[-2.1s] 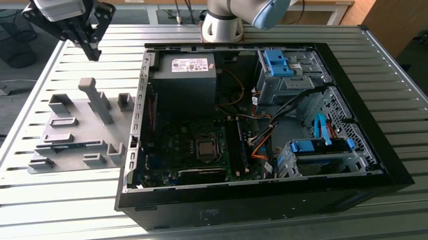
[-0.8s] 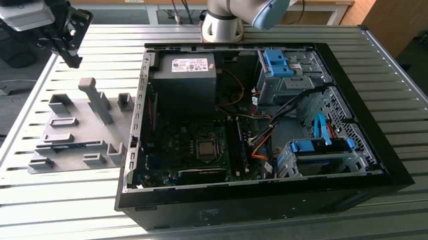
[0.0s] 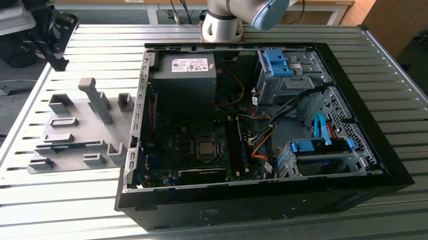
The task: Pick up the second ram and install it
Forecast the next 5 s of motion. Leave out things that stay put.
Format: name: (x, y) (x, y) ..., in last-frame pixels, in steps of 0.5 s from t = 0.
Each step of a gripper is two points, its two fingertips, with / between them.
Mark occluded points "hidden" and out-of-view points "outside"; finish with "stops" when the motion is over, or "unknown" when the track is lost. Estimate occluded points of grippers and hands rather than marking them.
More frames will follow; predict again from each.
gripper: (65, 74)/(64, 74) (57, 79)/(57, 79) (49, 82)/(49, 82) (40, 84)/(40, 84) (32, 86)/(32, 86) stops

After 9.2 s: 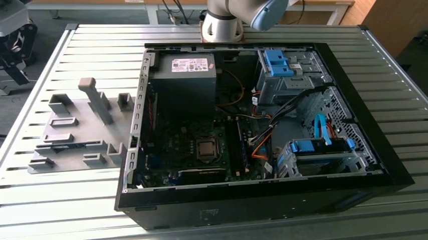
gripper: (28, 88)/(27, 89) (27, 89)/(27, 89) (27, 90)/(27, 90) (27, 90)/(27, 90) (27, 91)/(27, 91) (27, 91)/(27, 92) (27, 92)/(27, 92) (28, 92)/(27, 93) (28, 94)/(28, 94) (29, 95)/(28, 95) (35, 93)/(27, 103)

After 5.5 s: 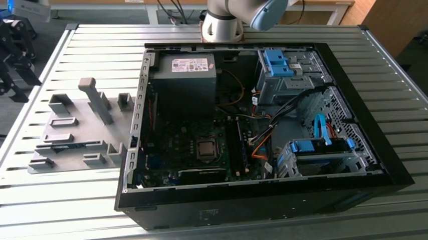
gripper: (38, 92)/(28, 108) (40, 93)/(31, 109) (40, 94)/(31, 110) (40, 94)/(31, 110) (40, 94)/(31, 110) (43, 96)/(34, 112) (45, 99)/(37, 115) (47, 101)/(39, 116) (49, 102)/(42, 118) stops

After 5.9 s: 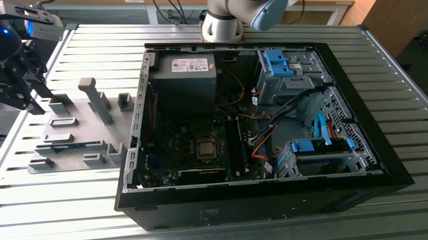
gripper: (51, 104)/(44, 119) (53, 105)/(46, 121) (56, 107)/(49, 123) (58, 109)/(51, 125) (60, 113)/(53, 128) (60, 113)/(53, 128) (60, 113)/(53, 128) (60, 114)/(53, 129) (61, 117)/(54, 132) (62, 119)/(55, 135) (63, 122)/(56, 137)

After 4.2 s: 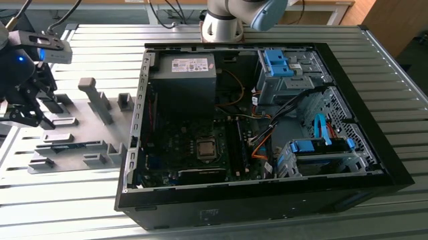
gripper: (61, 118)/(54, 133) (62, 121)/(55, 136) (63, 123)/(57, 138) (64, 126)/(58, 141) (65, 129)/(59, 144) (67, 132)/(61, 147) (67, 132)/(61, 147) (67, 132)/(61, 147) (67, 133)/(61, 148) (68, 135)/(63, 150) (70, 137)/(64, 152)

